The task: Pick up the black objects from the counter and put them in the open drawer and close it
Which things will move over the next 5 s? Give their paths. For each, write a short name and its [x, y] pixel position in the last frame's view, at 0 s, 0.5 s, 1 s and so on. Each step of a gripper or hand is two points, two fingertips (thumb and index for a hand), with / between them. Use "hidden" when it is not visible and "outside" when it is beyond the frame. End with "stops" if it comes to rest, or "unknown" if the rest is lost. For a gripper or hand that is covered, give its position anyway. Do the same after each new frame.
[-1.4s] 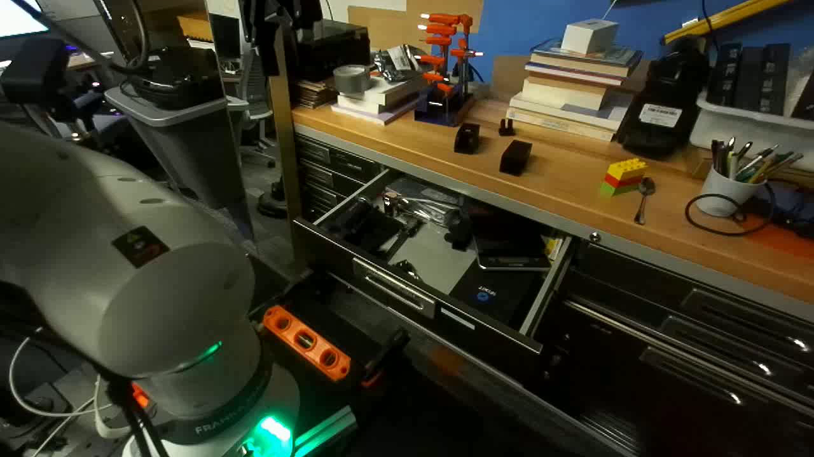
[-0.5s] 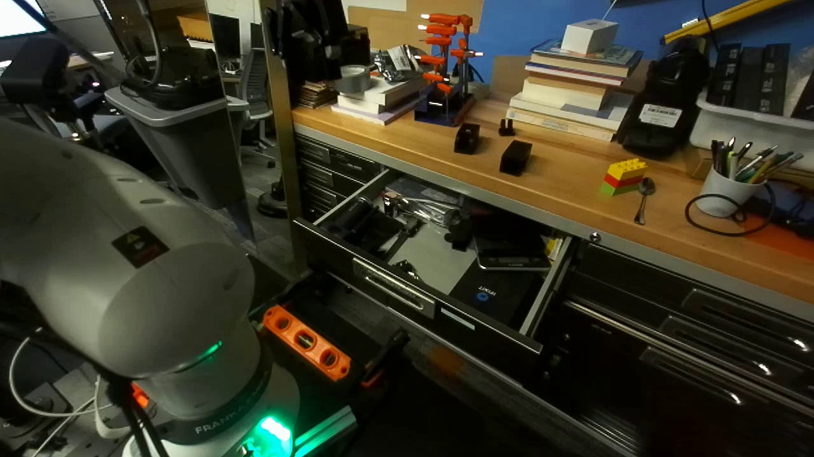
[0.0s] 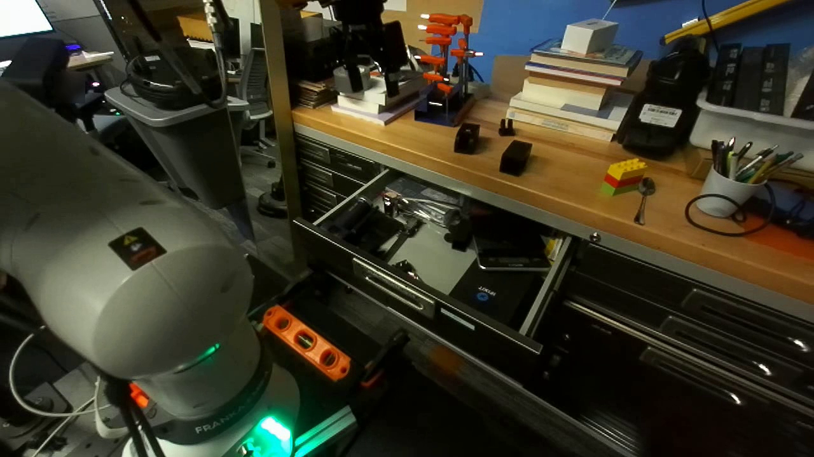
black rectangular plastic holder: [515, 157] [515, 157] [515, 157] [515, 157] [515, 157] [515, 157] [514, 157] [511, 158] [495, 165] [462, 186] [440, 213]
gripper: [394, 94]/[361, 91] [438, 110]/[403, 102] [484, 121]/[449, 112] [506, 142]/[471, 132] [515, 156]/[481, 147] [530, 159]/[495, 150] [533, 156]/[500, 147] [526, 157]/[508, 152] [514, 164]/[496, 158] [469, 189]/[453, 181] [452, 219]/[438, 209]

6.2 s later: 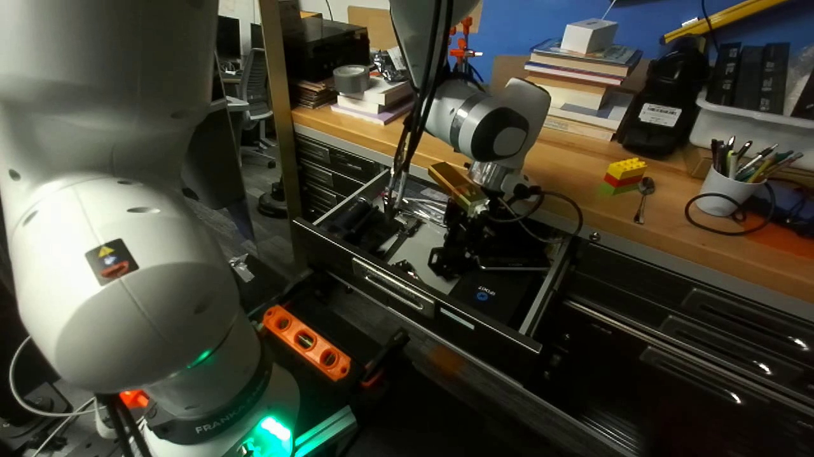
black hollow plastic holder: hidden hidden [467, 138] [467, 138] [467, 138] [467, 138] [467, 138] [469, 139] [458, 147] [441, 158] [430, 188]
gripper: [462, 264]/[448, 248] [461, 247]/[436, 224] [451, 169]/[418, 151] [444, 128]/[406, 117] [447, 135]/[411, 126] [476, 127]/[440, 124] [487, 139]/[452, 137] [485, 150]/[460, 148] [472, 154]/[454, 151] [448, 172]/[431, 165] [433, 204]/[419, 193]

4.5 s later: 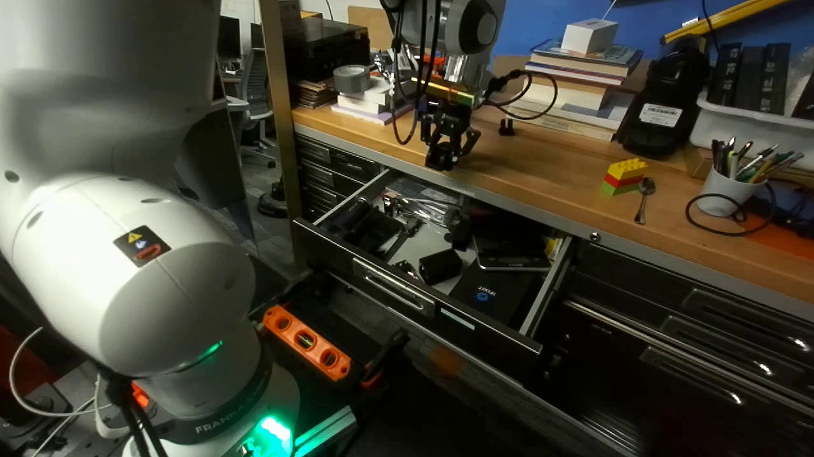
black hollow plastic holder: [441, 156] [430, 186] [427, 217] [430, 230] stops
gripper: [449, 170]/[432, 163] [434, 202]/[419, 191] [432, 231]/[420, 220] [433, 245]/[421, 232] [443, 241]/[421, 219] [444, 186]/[419, 165] [456, 124]/[424, 110] [458, 106]/[426, 96] [479, 108]/[449, 101] [510, 120]/[487, 112] [518, 135]/[501, 125]

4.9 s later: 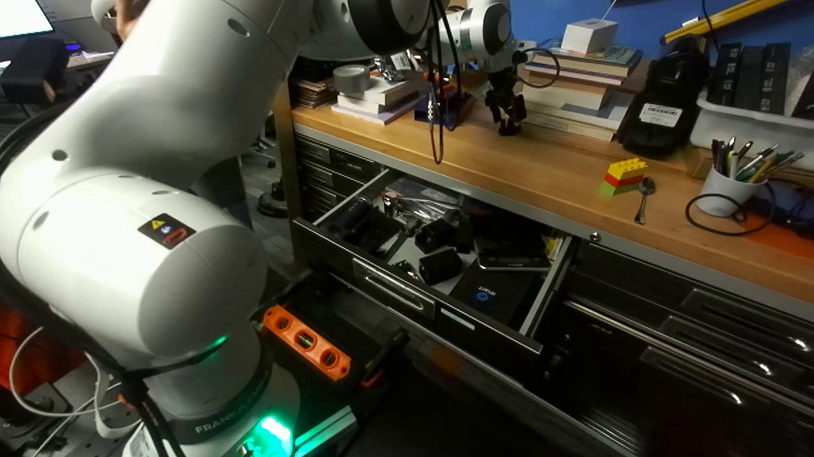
small black clip: [507, 128] [507, 128] [507, 129] [509, 129] [493, 128] [472, 137] [449, 147] [432, 170] [393, 220] [360, 241] [365, 232]
human hand: [123, 3]/[137, 15] [133, 1]/[156, 16] [148, 4]/[166, 29] [131, 17]/[149, 53] [25, 100]/[39, 113] outside outside outside outside outside outside
gripper: [518, 132]/[499, 122] [514, 138]/[502, 129] [510, 138]/[503, 131] [508, 136]/[504, 132] [494, 135]/[488, 132] [465, 139]/[459, 136] [448, 152]/[441, 148] [430, 176]/[423, 171] [392, 224]/[386, 216] [349, 258]/[344, 249] [366, 235]/[361, 226]

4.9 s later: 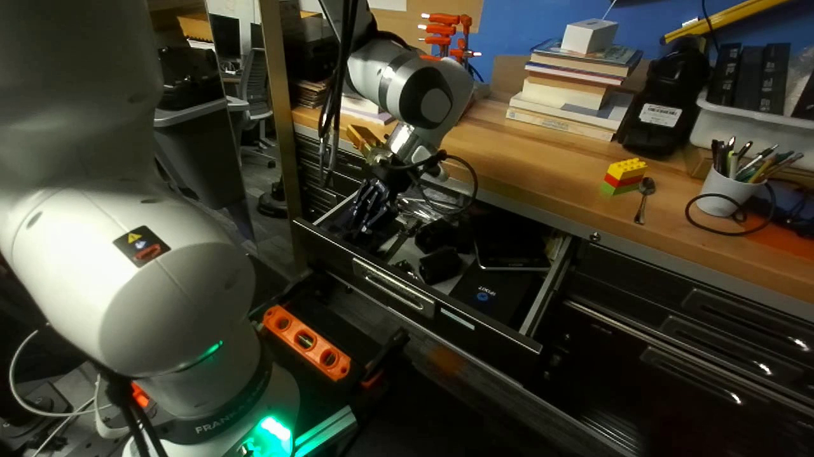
black rectangular plastic holder: [439, 267] [439, 267] [439, 267] [439, 267] [439, 267] [439, 267] [439, 267] [439, 267] [448, 255] [462, 239] [476, 222]
small black clip: [357, 235] [387, 227] [407, 246] [419, 251] [420, 251] [420, 251] [420, 251] [420, 251] hidden hidden hidden
black drawer with metal handle: [432, 260] [432, 260] [432, 260] [432, 260] [432, 260] [432, 260] [432, 260] [432, 260] [441, 254] [453, 244] [465, 234]
gripper: [358, 241]/[353, 232] [386, 233]/[381, 224] [404, 253]/[399, 244] [419, 260]/[411, 242] [419, 252]/[417, 234] [389, 270]/[401, 253] [363, 276]/[379, 253] [360, 271]/[377, 245] [369, 256]/[384, 231] [364, 221]/[373, 197] [375, 207]/[379, 182]

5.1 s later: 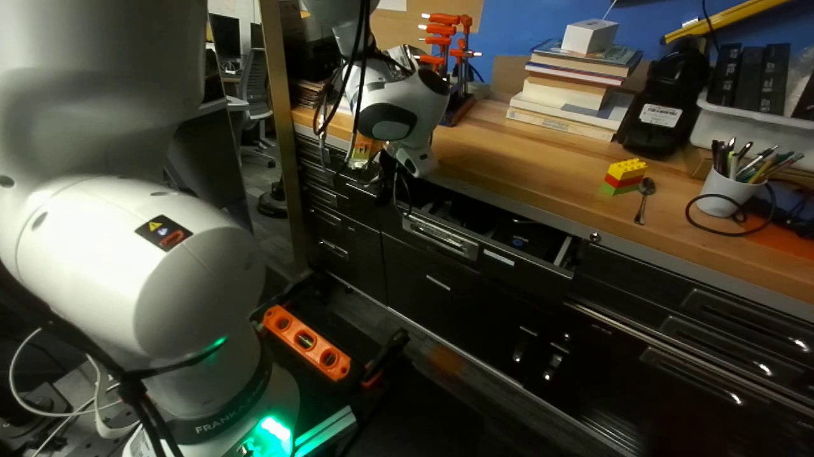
black drawer with metal handle: [467, 232] [468, 232] [468, 231] [468, 231] [469, 231] [474, 228] [480, 225] stops
gripper: [377, 205]/[381, 180] [402, 196]/[401, 173] [407, 223]/[411, 208] [386, 251]/[393, 239] [376, 270]/[387, 256] [379, 260]/[397, 242] [374, 235]/[392, 216] [371, 226]/[386, 207] [369, 231]/[383, 211] [396, 247]/[409, 226] [392, 254]/[395, 231]

